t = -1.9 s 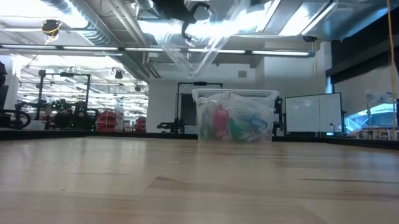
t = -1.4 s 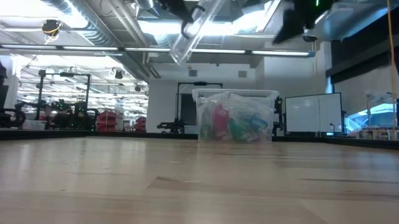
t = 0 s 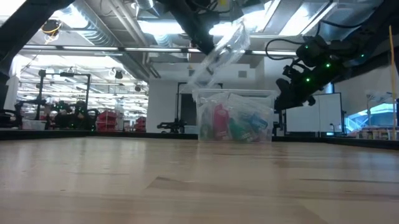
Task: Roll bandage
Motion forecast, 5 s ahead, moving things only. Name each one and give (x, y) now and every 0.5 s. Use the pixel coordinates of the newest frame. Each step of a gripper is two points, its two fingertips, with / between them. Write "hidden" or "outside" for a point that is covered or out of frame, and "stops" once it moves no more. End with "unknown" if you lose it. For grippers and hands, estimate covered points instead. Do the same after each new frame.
clear plastic lid: (218, 56) (211, 59) (221, 66) (232, 73) (234, 86) (234, 86) (233, 87) (232, 88) stops
robot's left gripper: (215, 57)/(216, 57) (205, 57)/(206, 58) (215, 63)/(215, 63) (226, 70)/(227, 70) (231, 82)/(232, 82) (232, 80)/(232, 80) (232, 83)/(232, 84) (230, 88)/(230, 88) (230, 83)/(230, 87) (216, 56)/(216, 57) (200, 89)/(199, 89)
robot's right gripper: (272, 108)/(275, 109) (271, 108)/(275, 109) (270, 107)/(273, 108) (269, 106)/(272, 108) (268, 104)/(271, 106) (270, 101)/(272, 102) (269, 101)/(272, 102) (270, 102)/(273, 104) (272, 105)/(275, 107) (272, 75)/(275, 77) (250, 87)/(252, 89)

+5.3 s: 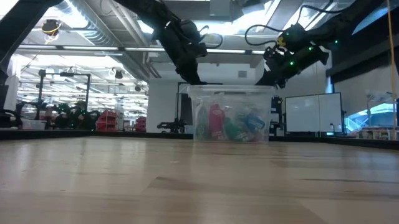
robot's left gripper: (199, 90)/(199, 90) (201, 47)/(201, 47) (174, 32)/(174, 32) (142, 43)/(142, 43) (141, 44)/(141, 44) (125, 60)/(125, 60) (115, 59)/(114, 59) (110, 61)/(110, 61) stops
robot's right gripper: (251, 91)/(253, 92) (253, 43)/(254, 46) (280, 25)/(280, 26) (298, 43)/(298, 44) (297, 63)/(297, 64) (300, 62)/(300, 63) (306, 72)/(305, 73) (310, 63)/(309, 65) stops

